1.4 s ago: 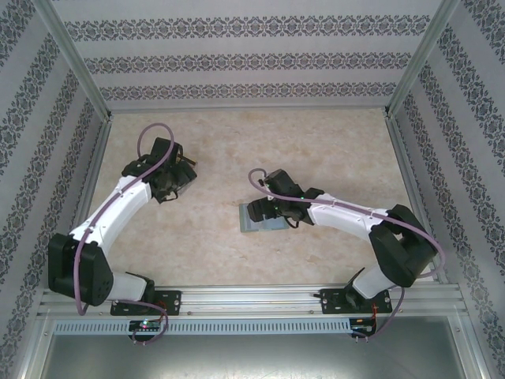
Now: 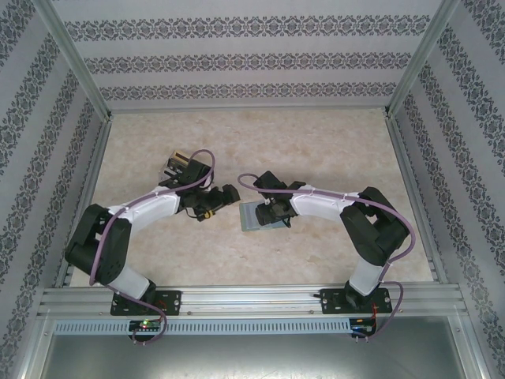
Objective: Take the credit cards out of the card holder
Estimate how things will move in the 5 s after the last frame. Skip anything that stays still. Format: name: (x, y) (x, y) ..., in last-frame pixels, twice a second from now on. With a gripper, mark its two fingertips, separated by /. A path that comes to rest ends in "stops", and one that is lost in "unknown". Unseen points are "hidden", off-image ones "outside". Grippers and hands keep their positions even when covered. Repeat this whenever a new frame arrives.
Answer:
robot's left gripper: (215, 212)/(237, 201) (235, 212)/(247, 205) (242, 214)/(251, 209) (244, 215)/(251, 210) (245, 216)/(250, 212) (246, 214)/(250, 212) (247, 214)/(248, 214) (244, 212)/(244, 212) (262, 211)/(269, 209) (269, 212)/(279, 208) (259, 205)/(270, 201)
robot's right gripper: (264, 217)/(276, 213) (264, 217)/(276, 213) (265, 217)/(276, 213) (265, 217)/(276, 213) (265, 217)/(276, 213) (265, 217)/(276, 213) (265, 217)/(276, 213) (265, 202)/(280, 199) (279, 196)/(295, 196) (284, 195)/(299, 196) (281, 198)/(294, 198)

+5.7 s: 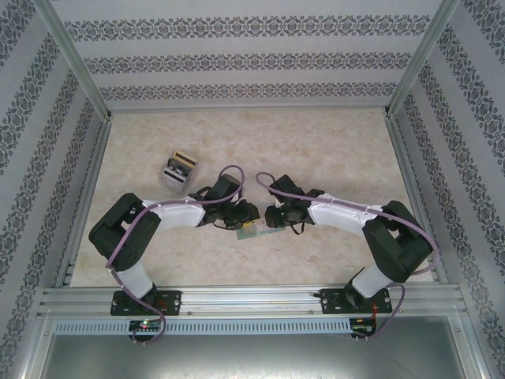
pale pink credit card: (263, 220) (262, 220) (260, 220) (254, 217) (247, 213) (238, 196) (237, 169) (236, 164) (230, 162) (209, 165) (188, 168)
robot's left gripper: (254, 221)/(259, 218) (254, 224)/(259, 221) (259, 220)/(261, 219) (257, 220)/(258, 220) (243, 216)/(243, 216) (233, 193)/(234, 193) (234, 175)/(234, 175) (230, 169)/(231, 169) (228, 171)/(229, 169) (180, 193)/(195, 176) (151, 209)/(167, 187)
robot's right gripper: (270, 220)/(278, 219) (271, 220)/(277, 220) (269, 220)/(275, 219) (270, 219)/(275, 219) (269, 214)/(276, 214) (250, 192)/(265, 194) (244, 169)/(252, 178) (243, 163)/(245, 168) (243, 167)/(243, 167) (224, 178)/(225, 178) (193, 174)/(193, 174)

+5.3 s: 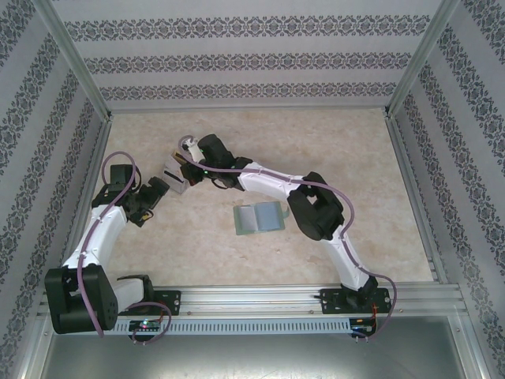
green card holder: (260, 218) (260, 218) (260, 218) (260, 218) (260, 218) (260, 218) (260, 218) (258, 217) (251, 216) (245, 216) (245, 216)
robot's left gripper: (148, 213)/(165, 191) (147, 213)/(165, 191) (148, 213)/(166, 191) (149, 213)/(167, 191) (162, 213)/(179, 196) (203, 210)/(214, 203) (243, 211)/(248, 209) (244, 216)/(245, 215) (244, 216)/(245, 216) (239, 195)/(250, 193) (161, 170)/(190, 159)
robot's right gripper: (183, 170)/(183, 170) (181, 172)/(181, 172) (180, 174)/(182, 173) (182, 178)/(189, 174) (241, 179)/(256, 178) (272, 214)/(284, 215) (268, 216)/(280, 216) (270, 219)/(277, 218) (264, 218)/(268, 218) (267, 198)/(281, 198) (322, 154)/(353, 161)

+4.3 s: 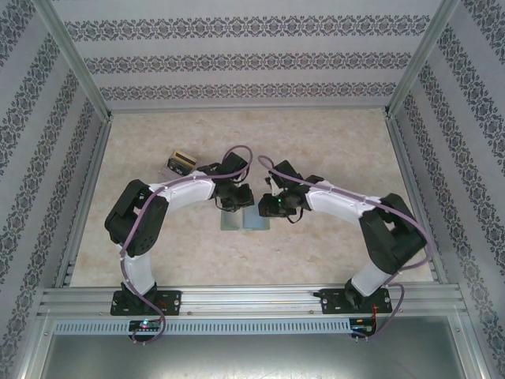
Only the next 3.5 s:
robot's left gripper: (247, 206)/(251, 205) (196, 171)/(220, 164) (127, 193)/(154, 179) (128, 192)/(156, 184) (147, 181)/(175, 181) (147, 181)/(174, 181) (145, 179)/(173, 177) (144, 178)/(172, 177)
robot's right gripper: (262, 213)/(269, 213) (295, 168)/(323, 171) (346, 166)/(376, 175) (347, 179)/(375, 185) (332, 171)/(360, 173) stops

